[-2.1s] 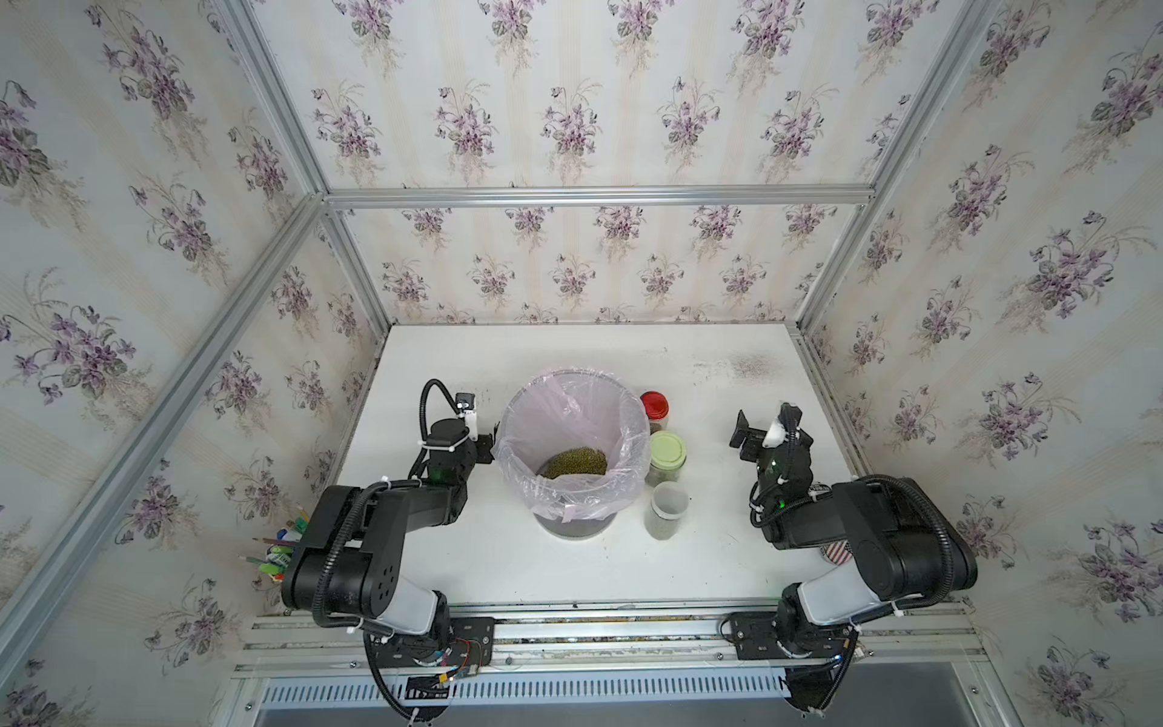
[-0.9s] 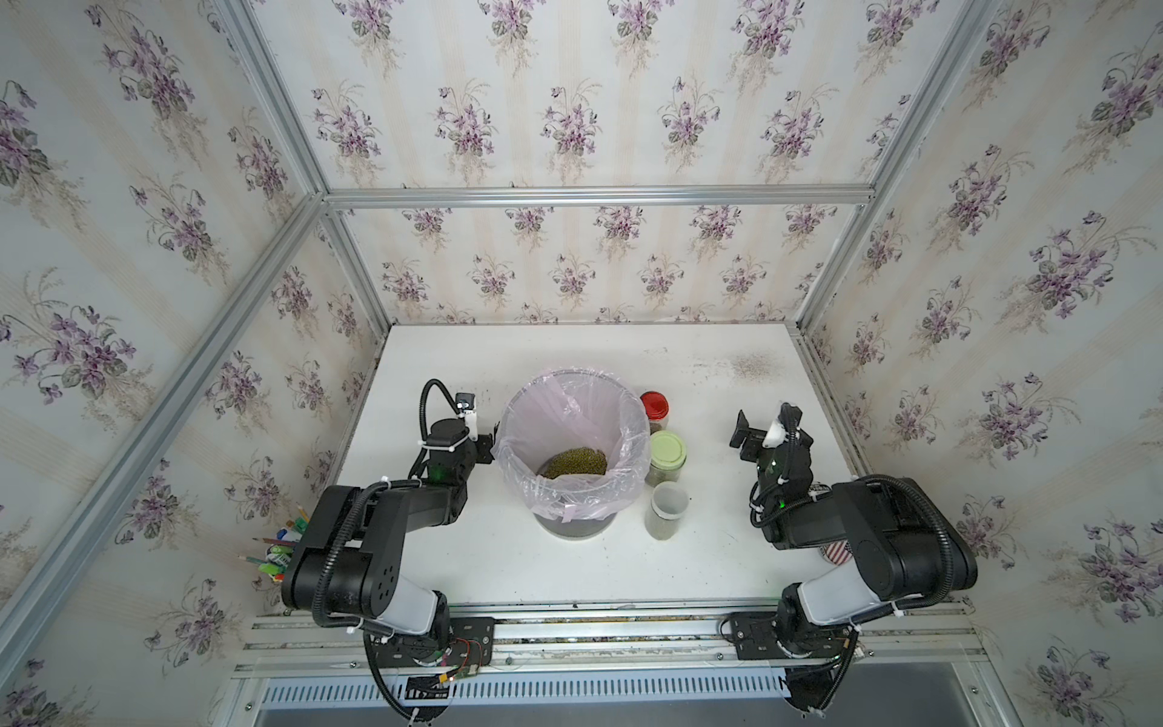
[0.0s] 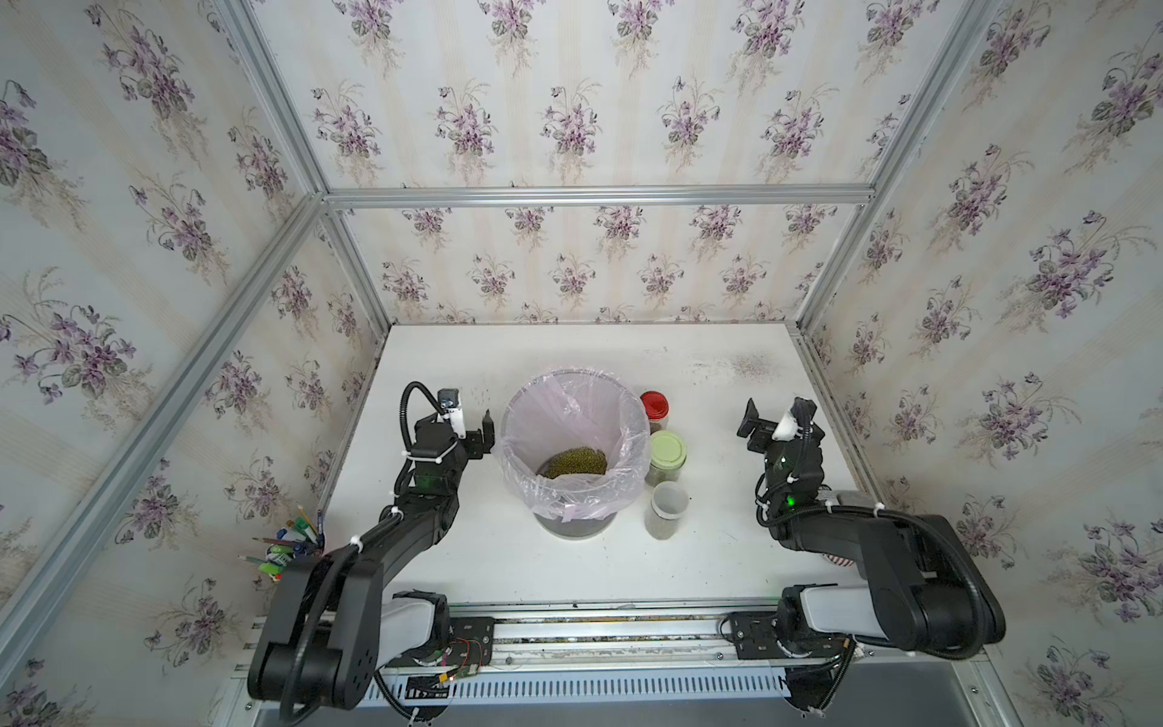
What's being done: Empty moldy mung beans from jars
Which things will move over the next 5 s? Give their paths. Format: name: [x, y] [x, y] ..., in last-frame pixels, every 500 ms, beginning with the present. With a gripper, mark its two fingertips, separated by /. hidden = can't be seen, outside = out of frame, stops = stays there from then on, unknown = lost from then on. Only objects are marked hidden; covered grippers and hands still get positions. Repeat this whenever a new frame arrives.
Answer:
robot's left gripper: [441, 413]/[488, 414] [409, 374]/[462, 364] [389, 330]/[441, 304] [374, 339]/[429, 310] [387, 362]/[448, 347] [407, 373]/[463, 355] [432, 356]/[484, 334] [442, 391]/[492, 374] [443, 384]/[493, 369] [424, 375]/[477, 361] [428, 375]/[480, 362]
robot's right gripper: [752, 401]/[800, 413] [776, 343]/[822, 366] [759, 323]/[799, 349] [726, 330]/[765, 349] [695, 322]/[735, 339] [705, 333]/[749, 352] [705, 334]/[749, 352] [698, 335]/[740, 351] [664, 351]/[707, 360] [639, 387]/[682, 389] [637, 403]/[678, 403]

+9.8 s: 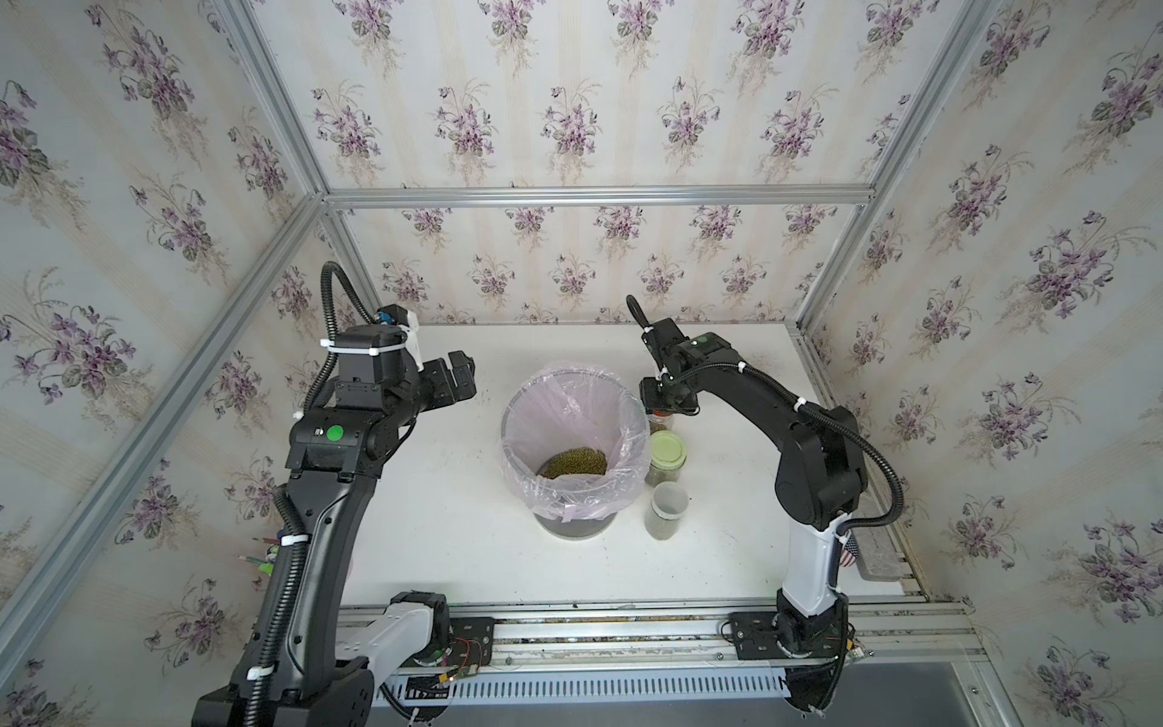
robot's right gripper: [646, 411]/[672, 411] [649, 411]/[676, 410] [648, 412]/[676, 411] [648, 413]/[674, 411] [648, 415]/[676, 413] [648, 415]/[675, 412] [641, 412]/[667, 409] [639, 400]/[665, 397] [650, 379]/[676, 378] [655, 397]/[680, 396] [652, 397]/[677, 396]

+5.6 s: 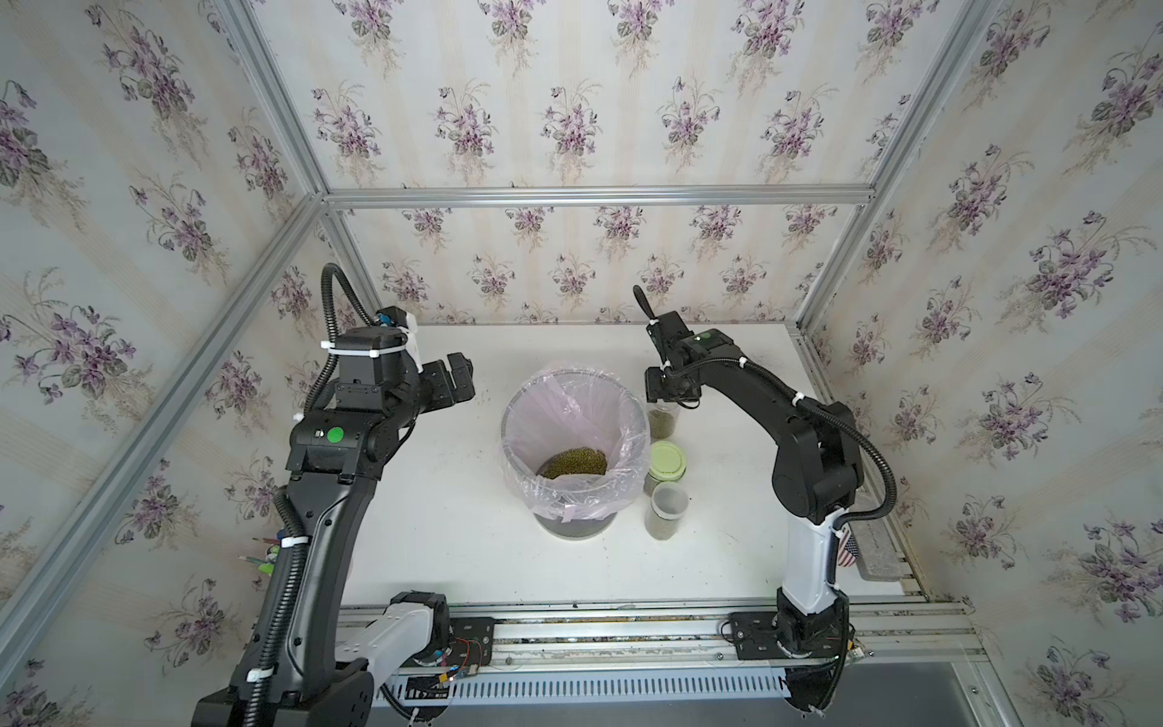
clear jar of mung beans: [661, 414] [665, 427] [665, 427] [665, 427] [669, 431] [668, 423] [665, 395] [660, 356] [652, 323] [633, 314] [620, 324]
robot's left gripper: [414, 379]/[469, 365] [414, 379]/[468, 365] [414, 379]/[468, 365] [414, 378]/[468, 365] [414, 378]/[468, 364] [413, 378]/[468, 364] [411, 361]/[467, 348] [402, 336]/[461, 324] [436, 307]/[492, 312] [514, 305]/[557, 349] [547, 324]/[583, 379]
robot's right gripper: [651, 397]/[677, 397] [654, 410]/[683, 409] [654, 408]/[683, 408] [656, 412]/[692, 411] [657, 424]/[692, 423] [659, 422]/[689, 422] [656, 381]/[686, 382] [656, 337]/[688, 340] [651, 316]/[680, 321] [642, 306]/[666, 312] [629, 319]/[650, 323]

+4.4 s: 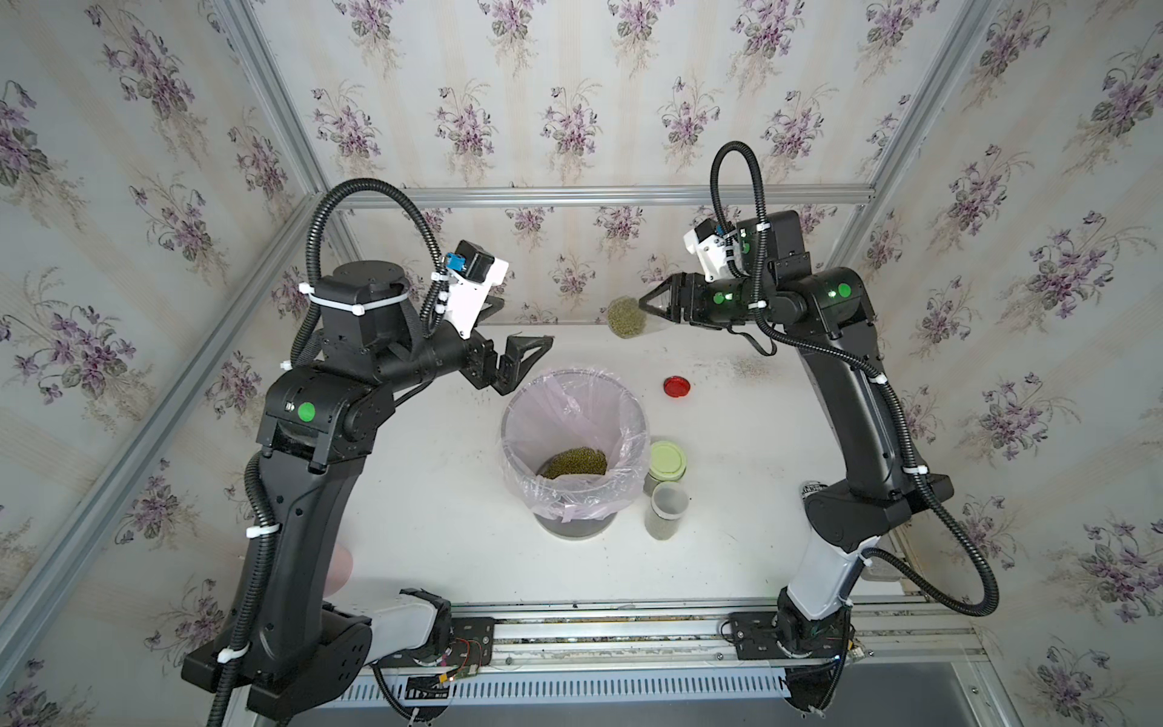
clear jar of mung beans: [636, 313] [623, 318] [608, 345] [592, 373] [585, 382] [581, 385] [579, 385] [578, 385] [573, 378] [567, 371] [548, 369]
robot's left gripper: [503, 303]/[549, 341] [544, 321]/[580, 375] [538, 342]/[572, 400] [551, 345]/[583, 403] [557, 349]/[588, 407] [562, 358]/[587, 403] [561, 361]/[584, 404] [562, 360]/[585, 403] [560, 360]/[583, 402] [534, 348]/[557, 390] [509, 342]/[531, 384]
robot's right gripper: [645, 303]/[670, 309] [636, 309]/[657, 314] [609, 343]/[630, 344] [599, 361]/[622, 361] [587, 373]/[608, 372] [585, 373]/[604, 372] [584, 373]/[602, 371] [583, 368]/[606, 366] [594, 339]/[617, 339] [626, 312]/[655, 317] [630, 322]/[661, 327]

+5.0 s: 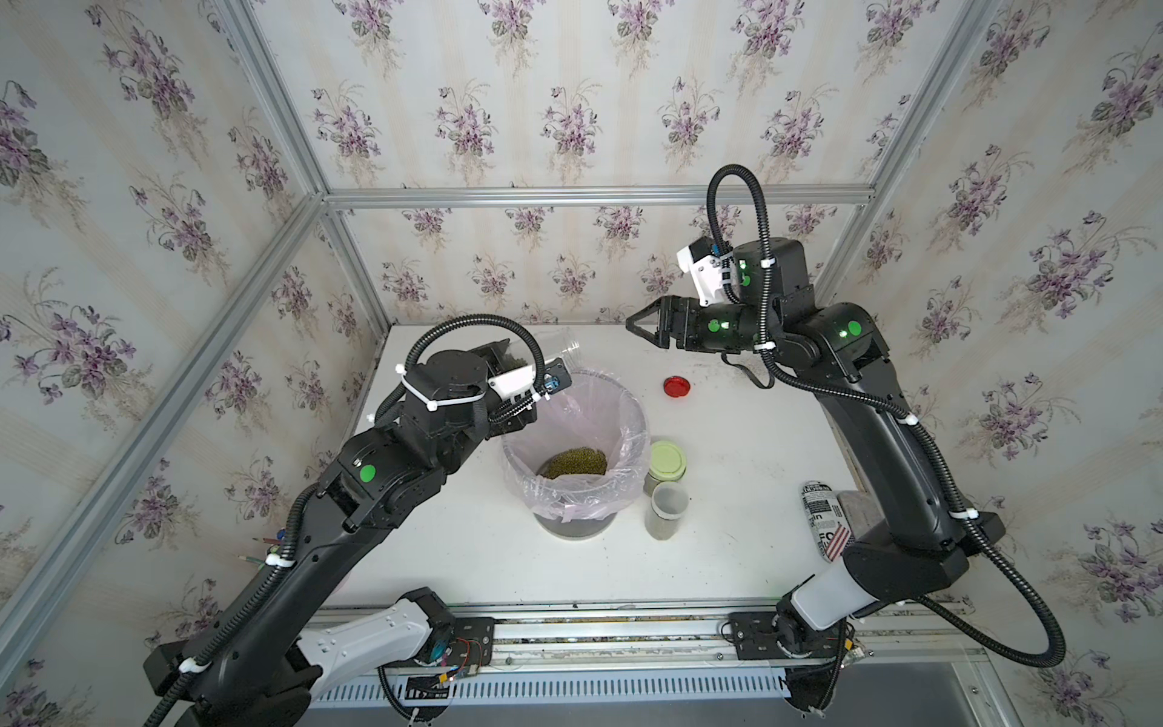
clear jar of mung beans: [547, 369] [538, 393] [539, 398] [534, 398] [529, 398] [529, 400] [528, 403] [525, 406] [527, 412] [534, 420] [538, 425]
robot's left gripper: [508, 342]/[530, 385] [510, 368]/[520, 412] [510, 369]/[514, 413] [501, 366]/[505, 409] [501, 366]/[502, 409] [503, 367]/[501, 410] [504, 360]/[499, 402] [500, 360]/[490, 400] stops
robot's right gripper: [631, 323]/[662, 328] [639, 332]/[672, 336] [651, 329]/[685, 333] [652, 333]/[686, 337] [651, 339]/[685, 338] [652, 345]/[685, 342] [653, 346]/[684, 342] [652, 345]/[684, 343] [654, 351]/[684, 350] stops

